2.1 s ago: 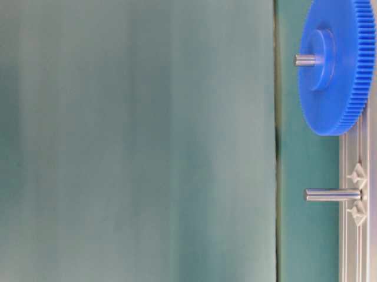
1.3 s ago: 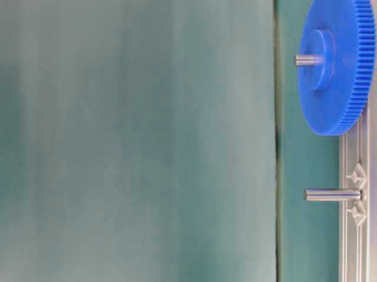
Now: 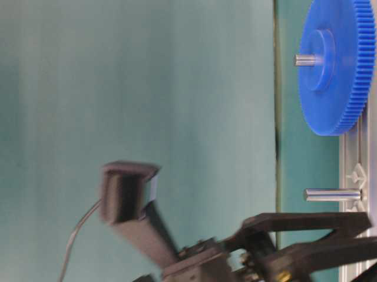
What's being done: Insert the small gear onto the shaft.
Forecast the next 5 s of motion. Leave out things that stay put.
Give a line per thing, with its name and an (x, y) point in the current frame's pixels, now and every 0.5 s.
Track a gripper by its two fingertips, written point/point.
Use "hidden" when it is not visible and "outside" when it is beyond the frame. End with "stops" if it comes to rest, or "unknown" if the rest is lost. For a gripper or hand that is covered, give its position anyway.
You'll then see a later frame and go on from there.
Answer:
small blue gear: hidden hidden hidden hidden hidden hidden hidden hidden (340, 211) (273, 209) (288, 193)
black robot gripper: (370, 221)/(376, 245) outside outside outside outside outside outside outside (325, 202)/(352, 229) (253, 197)/(269, 214) (269, 182)/(286, 196)

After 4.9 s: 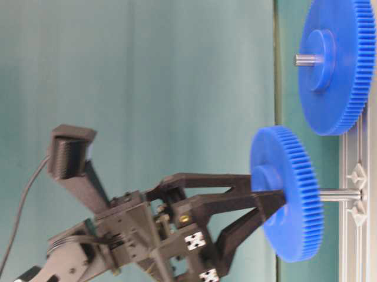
small blue gear: (287, 194) (295, 190) (305, 195) (305, 196) (305, 197) (305, 197) (306, 197) (306, 197) (307, 196) (346, 196) (346, 196)
black robot gripper: (268, 183)/(285, 197) (276, 179)/(294, 192) (286, 182)/(304, 196) (286, 182)/(303, 198) (286, 182)/(303, 201) (286, 182)/(302, 203) (287, 183)/(303, 204) (287, 183)/(304, 205) (287, 183)/(304, 203) (269, 192)/(292, 215) (261, 193)/(284, 215)

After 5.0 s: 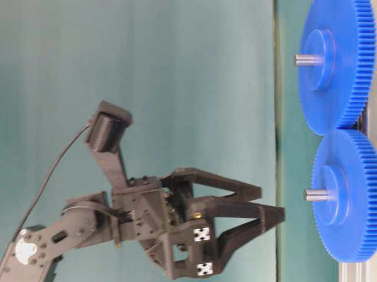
black robot gripper: (262, 193)/(285, 214) (235, 219)/(255, 241) outside outside outside outside outside outside outside outside outside

